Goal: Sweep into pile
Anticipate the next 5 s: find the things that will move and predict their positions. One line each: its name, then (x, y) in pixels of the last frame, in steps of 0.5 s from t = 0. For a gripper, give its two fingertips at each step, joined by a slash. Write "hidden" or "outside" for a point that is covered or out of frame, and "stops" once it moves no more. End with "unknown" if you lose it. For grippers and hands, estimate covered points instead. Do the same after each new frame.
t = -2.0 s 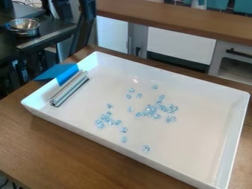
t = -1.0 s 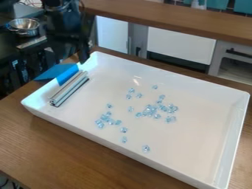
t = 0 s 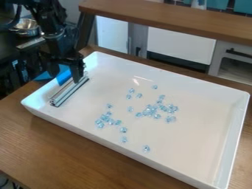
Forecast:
silver aluminum bar: (69, 88) (69, 88) (69, 88) (69, 88) (69, 89) (78, 97) (85, 102) (103, 112) (121, 122) (149, 138) (170, 153)
light blue crystal beads: (138, 113) (138, 113) (137, 113) (137, 113) (137, 113) (137, 113) (137, 113) (141, 115) (144, 118) (158, 128) (168, 138)
white rectangular tray: (144, 113) (144, 113) (144, 113) (143, 112) (143, 112) (143, 112) (144, 112) (144, 113) (144, 113) (143, 115) (142, 118)
black robot gripper: (54, 77)/(77, 82) (56, 79)/(79, 85) (58, 82)/(81, 87) (60, 84)/(83, 89) (60, 86)/(72, 91) (69, 94)/(82, 97) (78, 99)/(90, 103) (96, 109)/(109, 114) (114, 120)/(128, 125) (140, 136)/(155, 141) (162, 150)/(178, 155)

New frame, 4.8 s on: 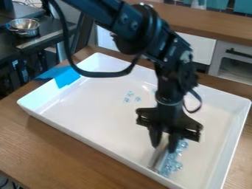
silver aluminum bar: (164, 151) (180, 158) (179, 147) (154, 109) (128, 71) (117, 79) (108, 88) (109, 93) (117, 97) (137, 100) (145, 102)
light blue crystal beads: (164, 137) (174, 140) (180, 142) (180, 142) (180, 142) (180, 142) (180, 142) (180, 142) (181, 142) stops
black robot gripper: (156, 147)/(171, 153) (171, 154)/(189, 159) (170, 143)/(188, 148) (145, 107)/(161, 109) (120, 71)/(133, 71) (110, 78)/(122, 79) (101, 85)/(113, 88) (101, 90)/(113, 93) (110, 94)/(122, 97) (130, 97)/(142, 100) (138, 97)/(150, 102)

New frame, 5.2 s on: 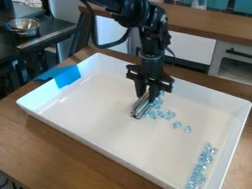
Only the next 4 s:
silver aluminum bar: (146, 102) (150, 105) (164, 118) (179, 133) (181, 144) (179, 131) (171, 101) (137, 83) (104, 83)
light blue crystal beads: (183, 143) (184, 143) (188, 147) (194, 155) (194, 164) (197, 169) stops
white rectangular tray: (142, 118) (142, 118) (142, 118) (141, 119) (139, 122) stops
black robot gripper: (140, 97)/(152, 102) (144, 99)/(154, 105) (158, 111)/(169, 118) (171, 125)/(182, 134) (173, 135)/(183, 146) (171, 124)/(182, 134) (161, 97)/(173, 102) (129, 78)/(141, 82) (98, 69)/(114, 74)

